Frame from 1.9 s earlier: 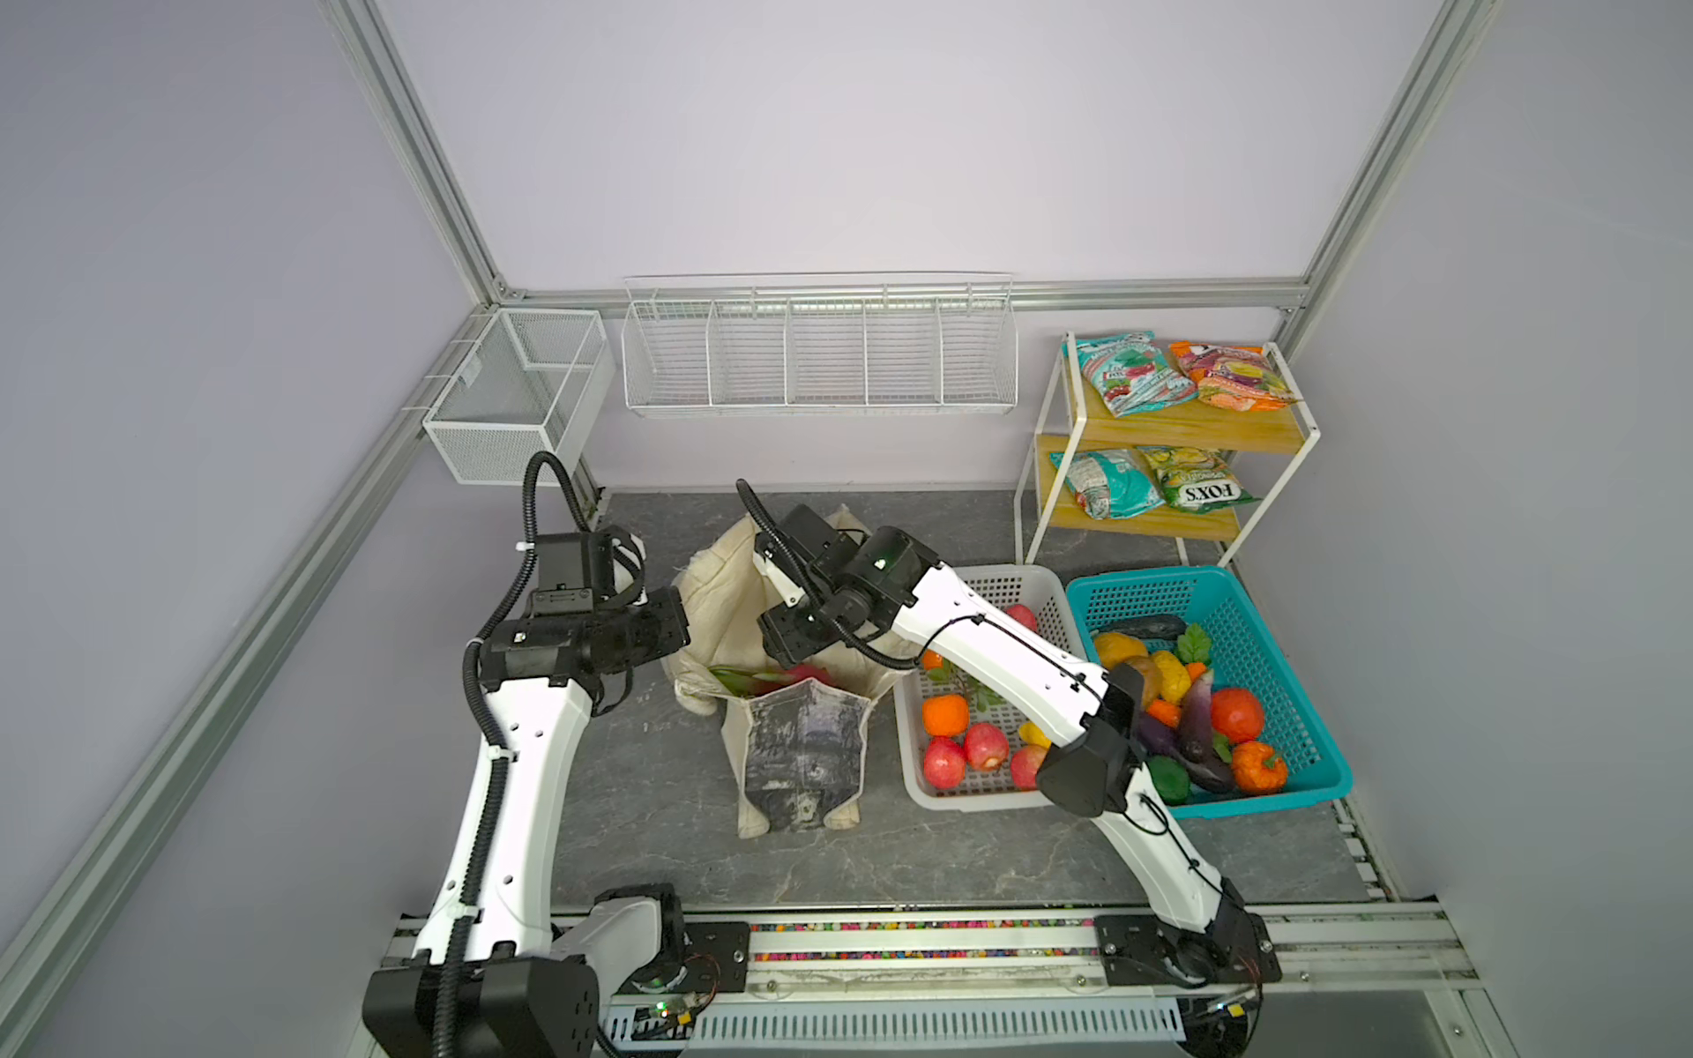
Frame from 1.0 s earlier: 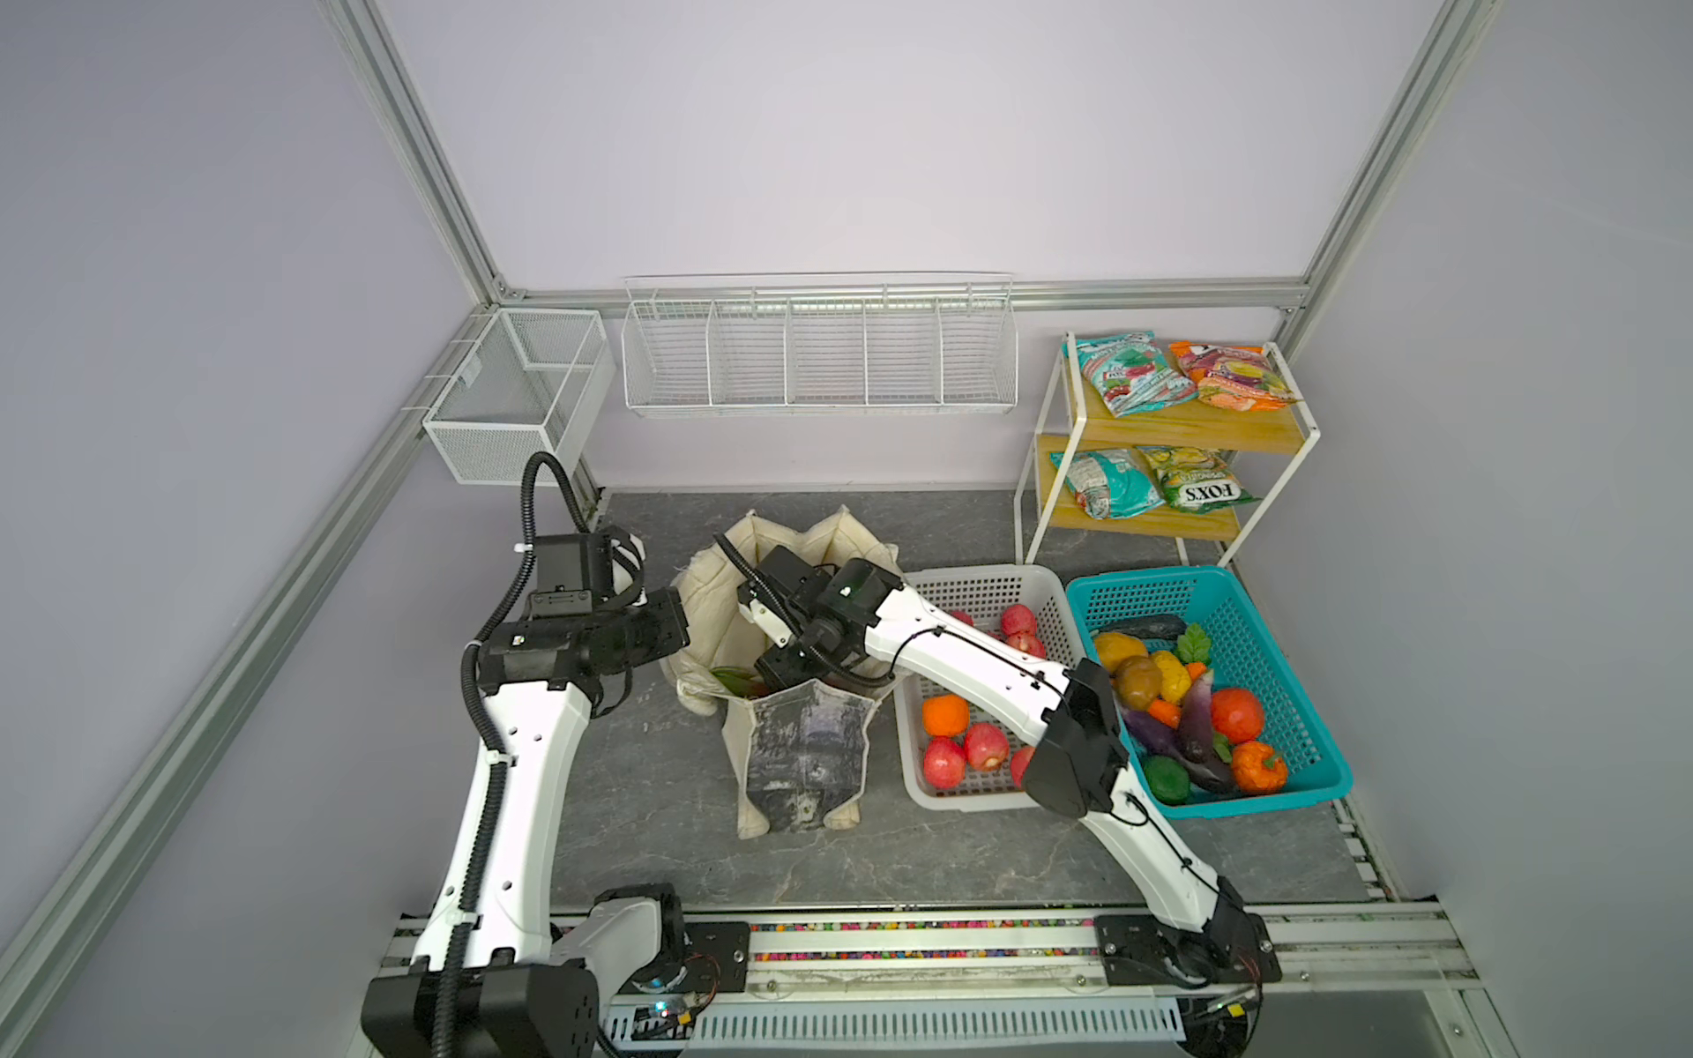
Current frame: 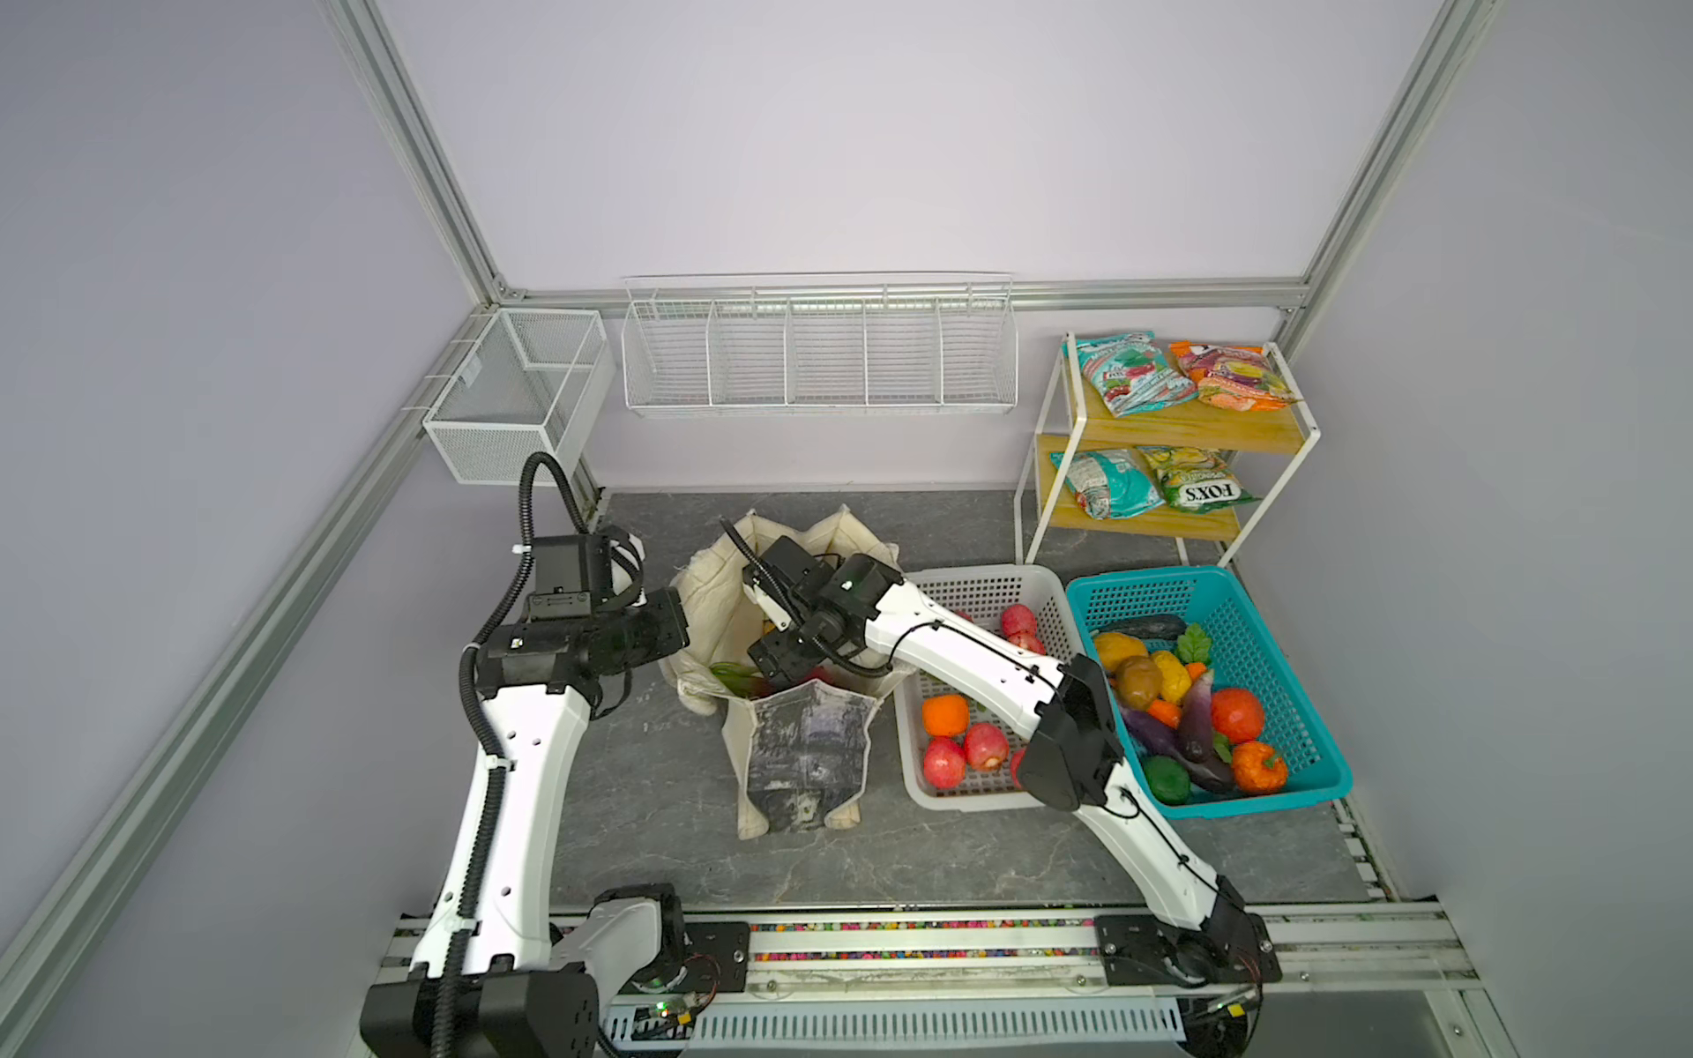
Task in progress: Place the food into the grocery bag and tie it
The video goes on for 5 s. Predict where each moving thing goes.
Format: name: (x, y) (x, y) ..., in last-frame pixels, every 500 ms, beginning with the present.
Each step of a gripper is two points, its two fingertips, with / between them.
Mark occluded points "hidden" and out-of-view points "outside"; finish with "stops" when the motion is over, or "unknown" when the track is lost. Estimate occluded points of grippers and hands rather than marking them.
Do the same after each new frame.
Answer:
round orange: (944, 714) (944, 714) (944, 714) (944, 714) (944, 714) (944, 714) (944, 714) (944, 714) (944, 714) (956, 704) (976, 687)
robot's right gripper: (765, 671)/(811, 636) (754, 654)/(801, 617) (757, 582)/(816, 542) (868, 616)/(931, 575) (982, 684)/(1047, 660) (938, 713)/(996, 694) (919, 714)/(976, 700) (915, 716)/(976, 703) (916, 716)/(966, 708) (918, 714)/(959, 708) (951, 680)/(992, 677)

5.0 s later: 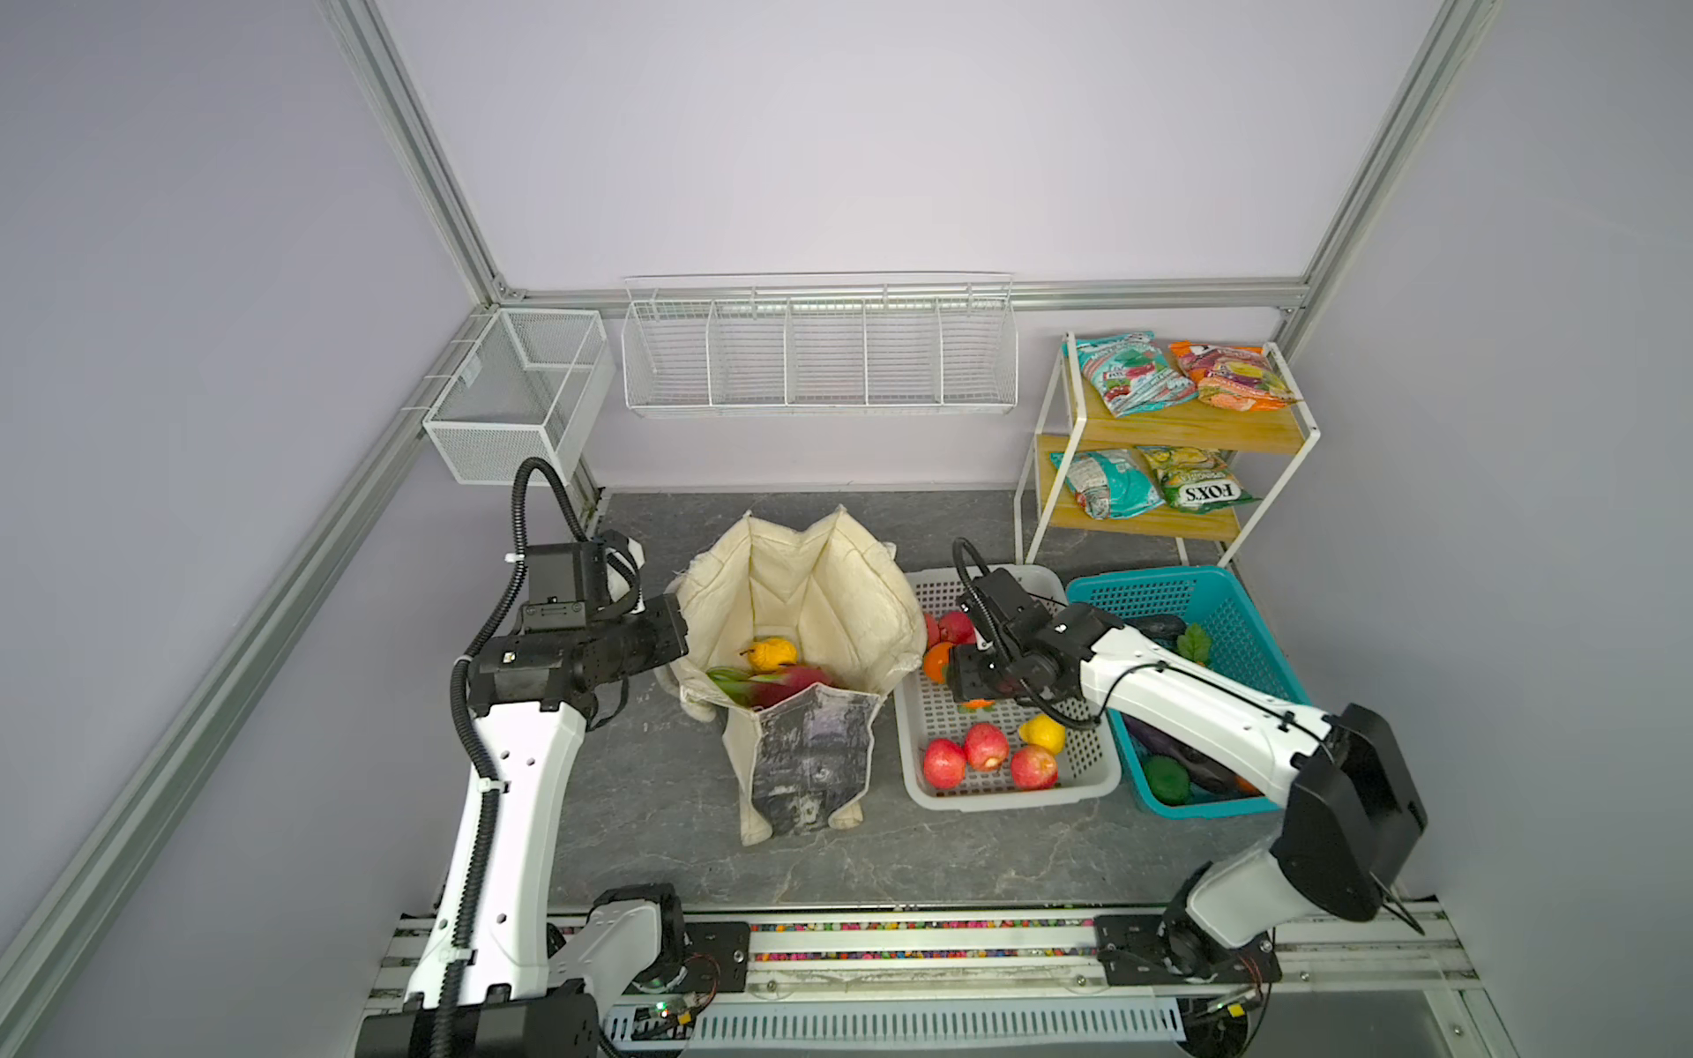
round orange: (976, 688) (987, 592) hidden hidden hidden hidden hidden hidden hidden hidden hidden
robot's right gripper: (951, 680)/(992, 677) (972, 558)/(1016, 556) (809, 597)/(850, 577) (783, 686)/(817, 662) (775, 710)/(808, 684) (772, 720)/(804, 695) (772, 688)/(806, 667) (773, 691)/(807, 670) (776, 740)/(809, 715) (774, 764)/(820, 732) (775, 756)/(822, 721)

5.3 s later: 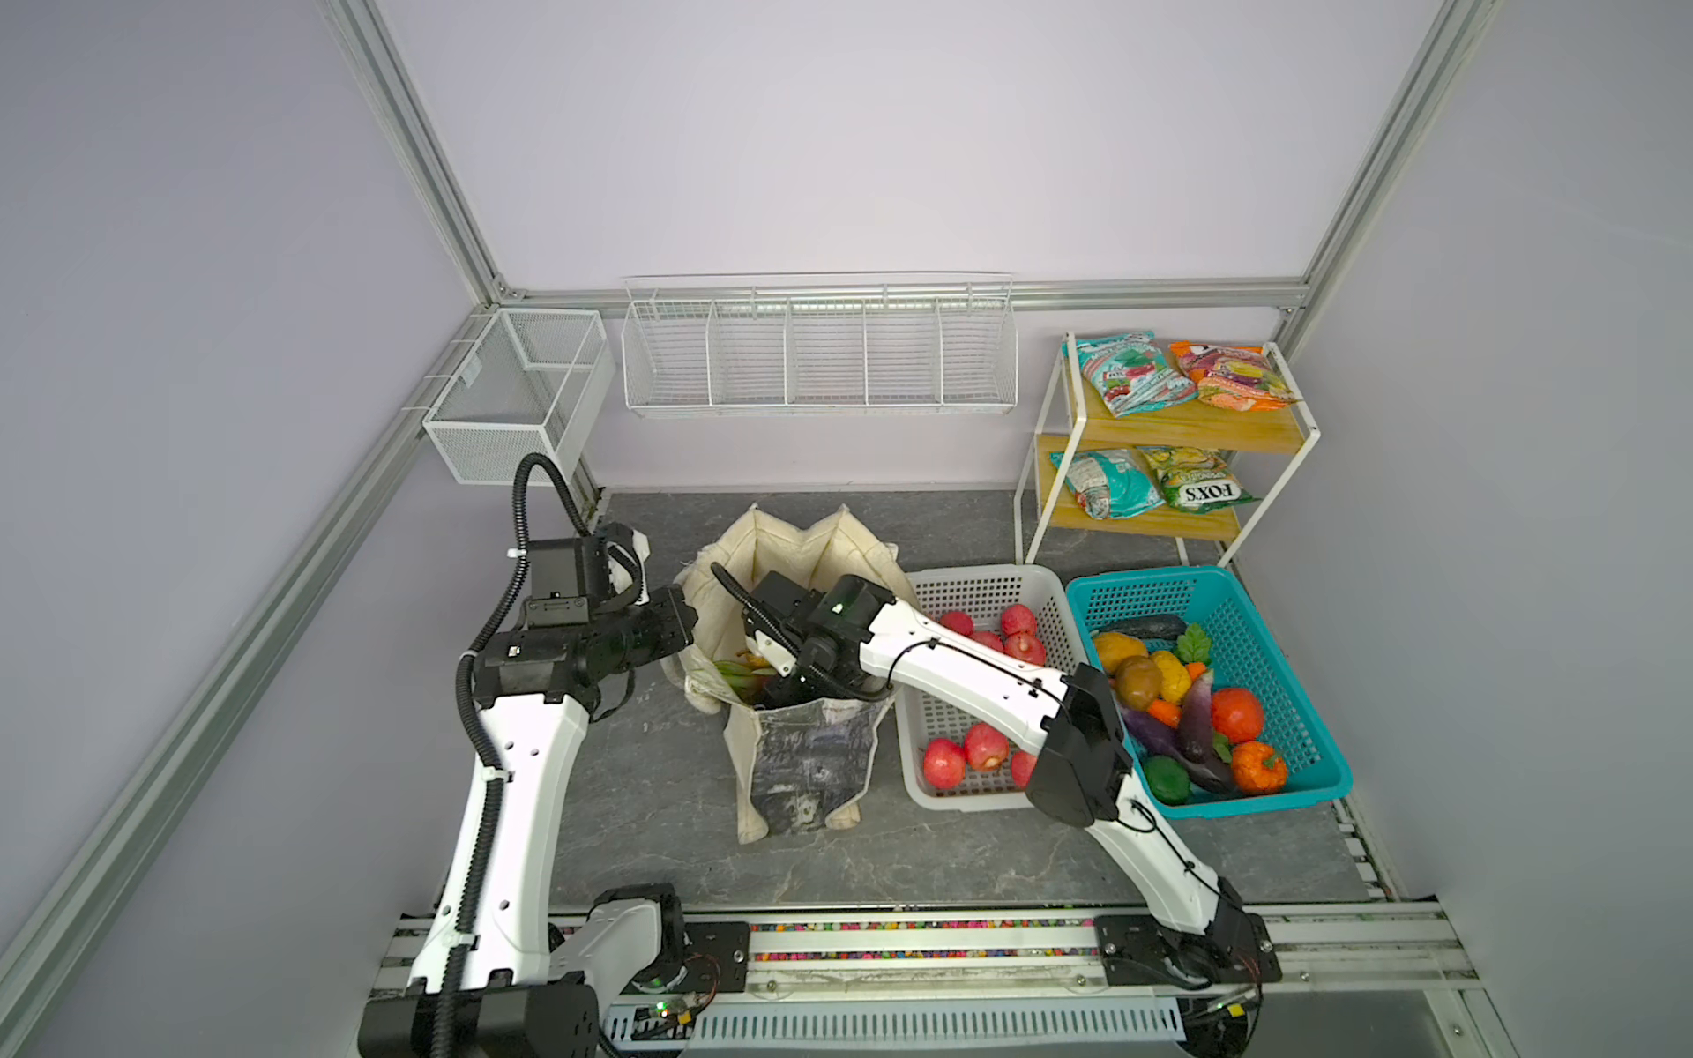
red apple: (984, 746) (984, 746) (984, 746) (984, 746) (984, 746) (985, 747) (986, 748) (991, 749) (992, 749) (992, 742) (999, 704)
robot's right gripper: (771, 733)/(820, 698) (776, 618)/(832, 588) (879, 565)/(944, 535) (959, 649)/(1027, 627) (964, 709)/(1020, 694) (964, 729)/(1014, 718) (965, 739)/(1013, 729) (966, 746)/(1019, 737) (967, 752)/(1012, 744) (970, 750)/(1010, 743) (970, 709)/(1011, 703)

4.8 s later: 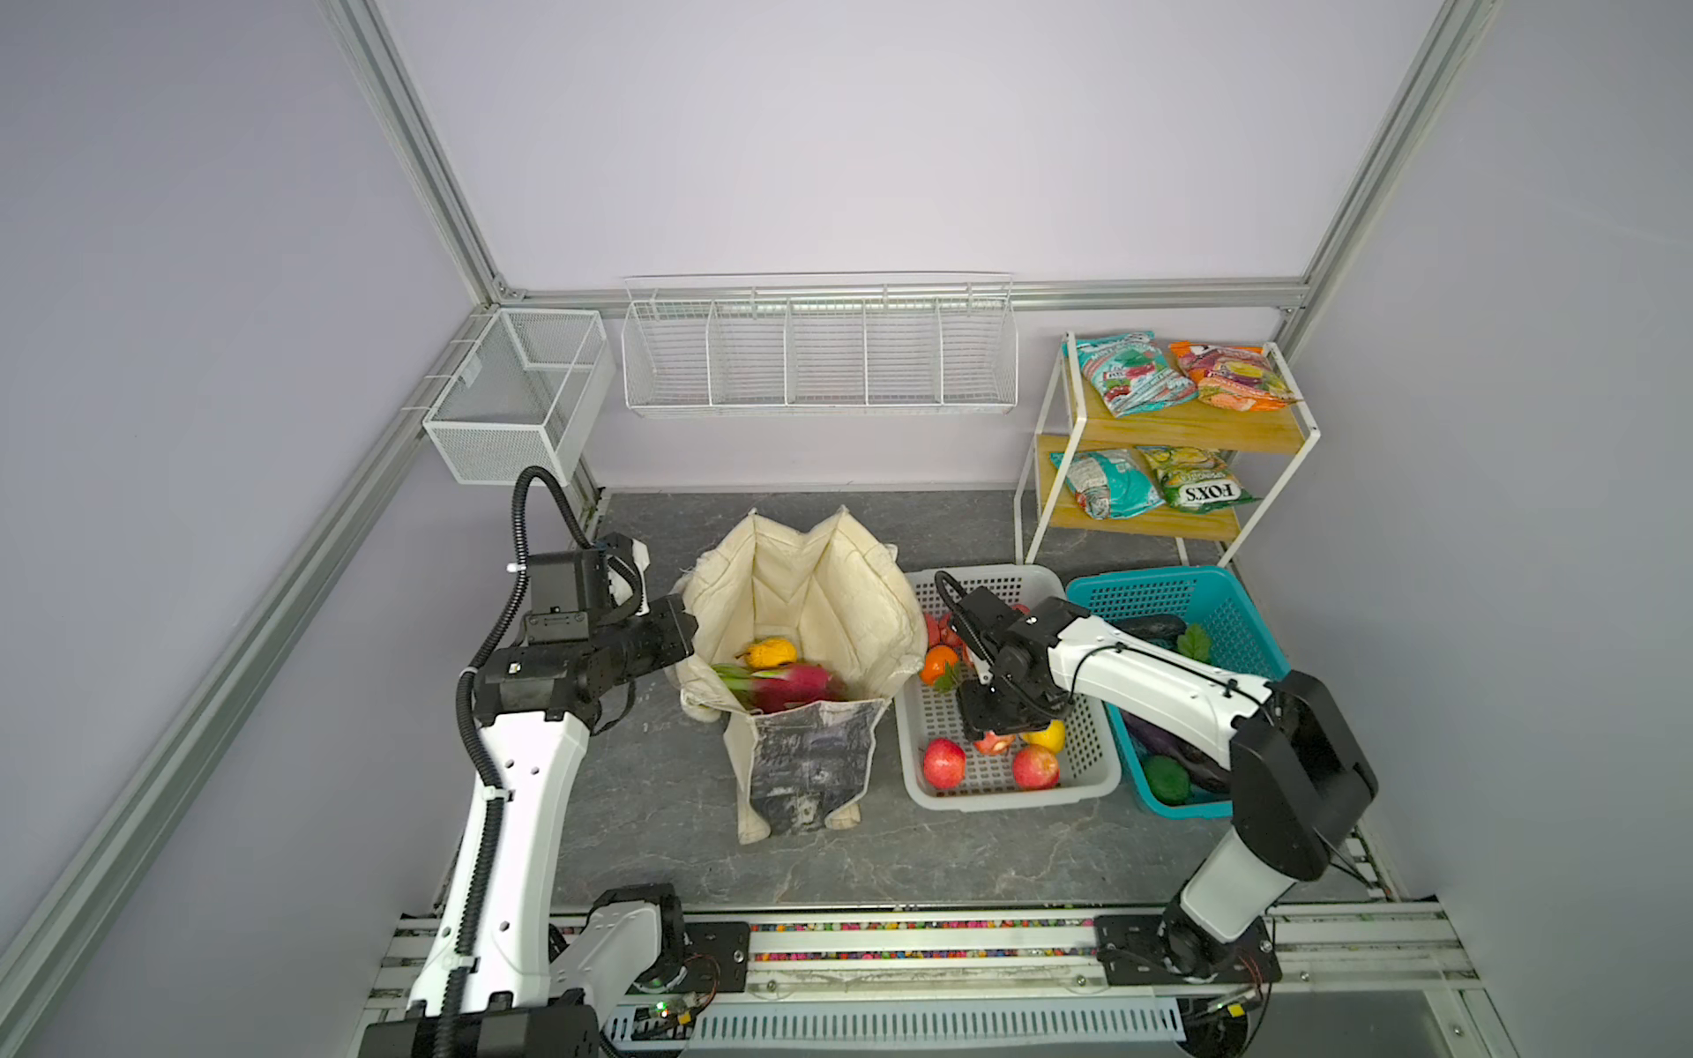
red apple: (992, 733) (1011, 661) (939, 607) (831, 587) hidden hidden hidden hidden hidden hidden hidden
robot's right gripper: (969, 734)/(1009, 727) (989, 655)/(1032, 651) (966, 578)/(1009, 575) (817, 591)/(859, 577) (778, 660)/(817, 643) (759, 706)/(796, 687) (766, 729)/(802, 709) (764, 743)/(799, 723) (765, 748)/(800, 729) (761, 755)/(805, 732) (765, 757)/(816, 730)

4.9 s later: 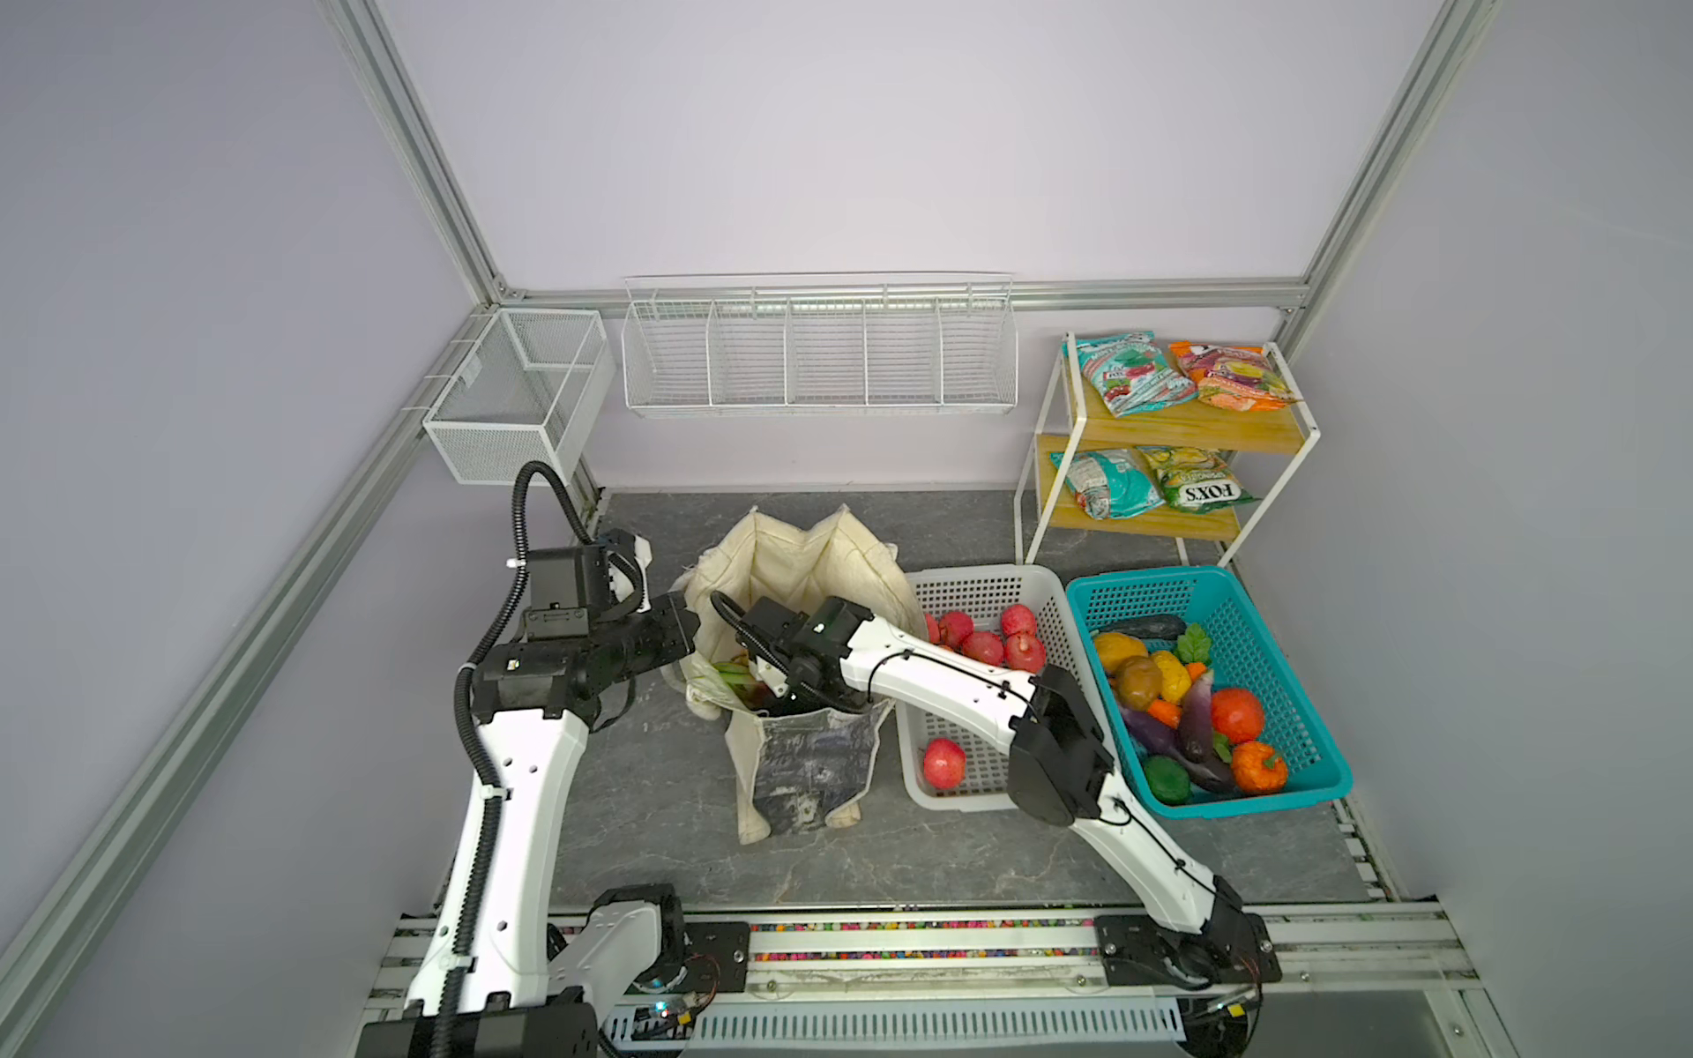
robot's right gripper: (762, 759)/(817, 730) (766, 754)/(818, 726) (756, 701)/(810, 672) (773, 627)/(832, 597) (838, 591)/(902, 558) (982, 597)/(1053, 583) (1004, 637)/(1073, 634) (1011, 678)/(1080, 682) (1087, 656)/(1156, 675) (1134, 646)/(1194, 685) (1117, 653)/(1173, 692)

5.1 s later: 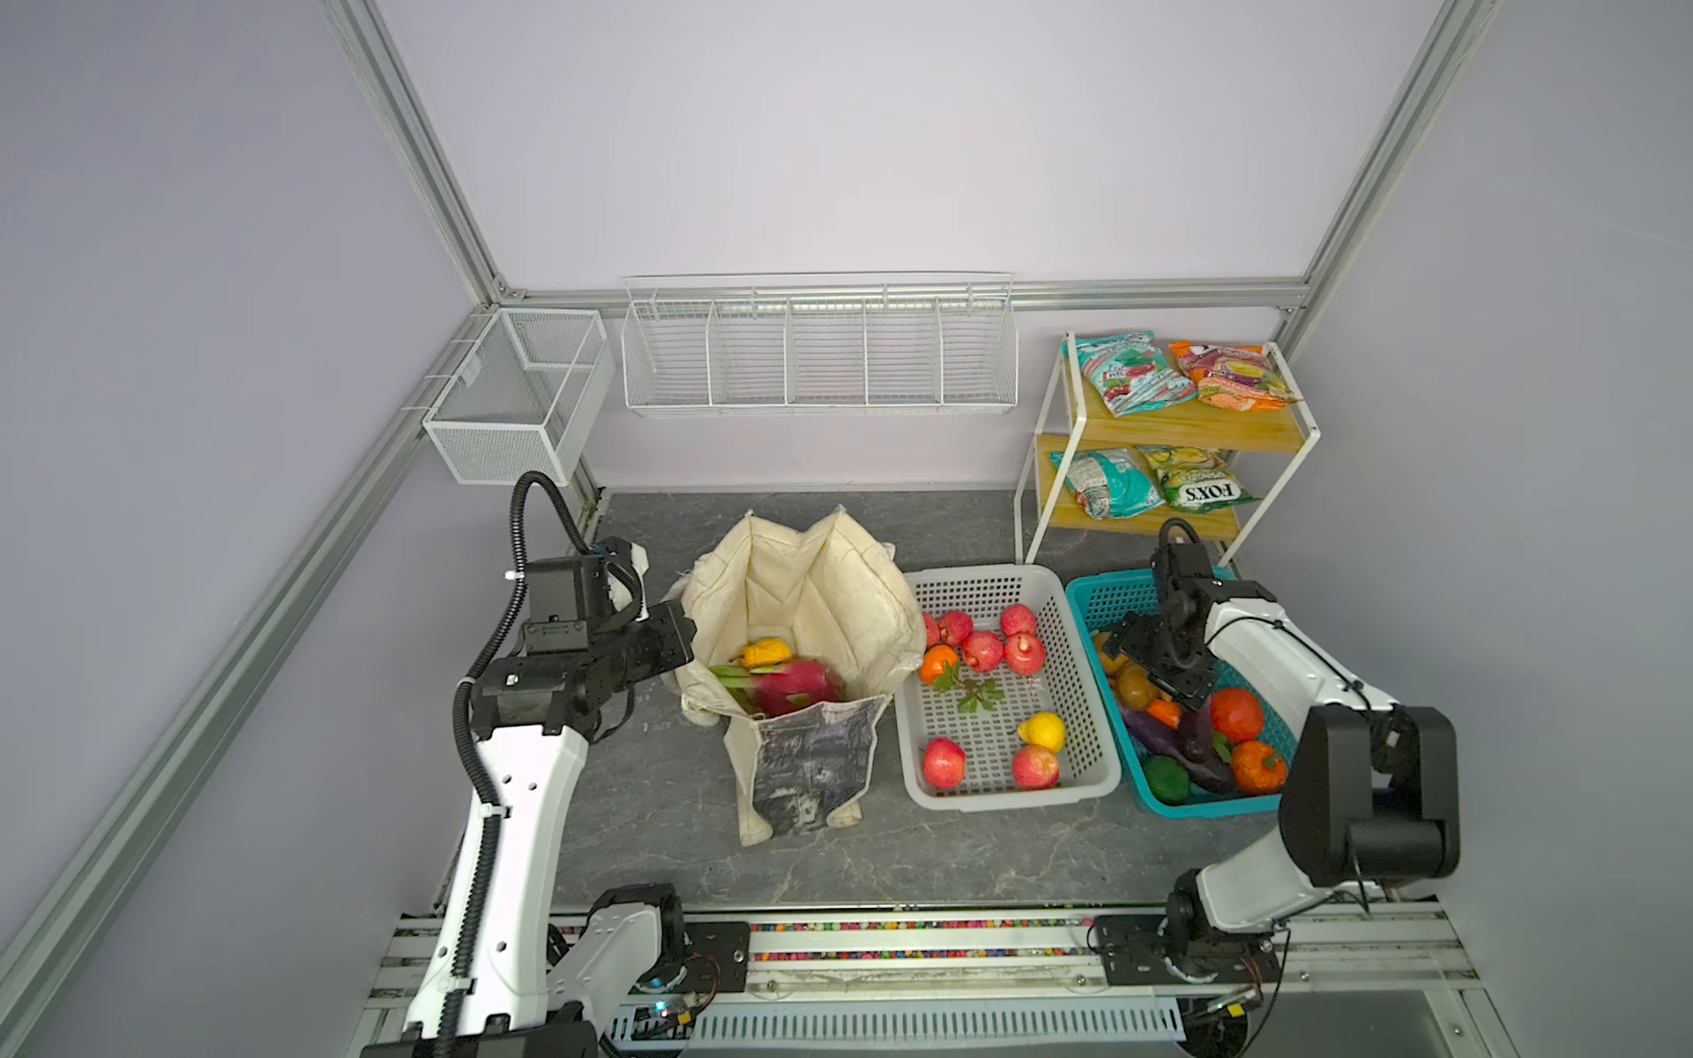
golden-brown potato: (1138, 680) (1138, 676) (1128, 634) (1045, 579) (873, 590) (801, 614) (796, 645) (808, 656) (822, 665) (838, 672) (841, 677)
robot's right gripper: (1116, 658)/(1172, 697) (1114, 663)/(1153, 690) (1139, 608)/(1170, 635) (1016, 521)/(1042, 536) (810, 551)/(843, 550) (770, 607)/(805, 599) (766, 639)/(800, 630) (762, 664)/(796, 652) (799, 657)/(836, 640) (803, 663)/(846, 644) (798, 666)/(851, 641)

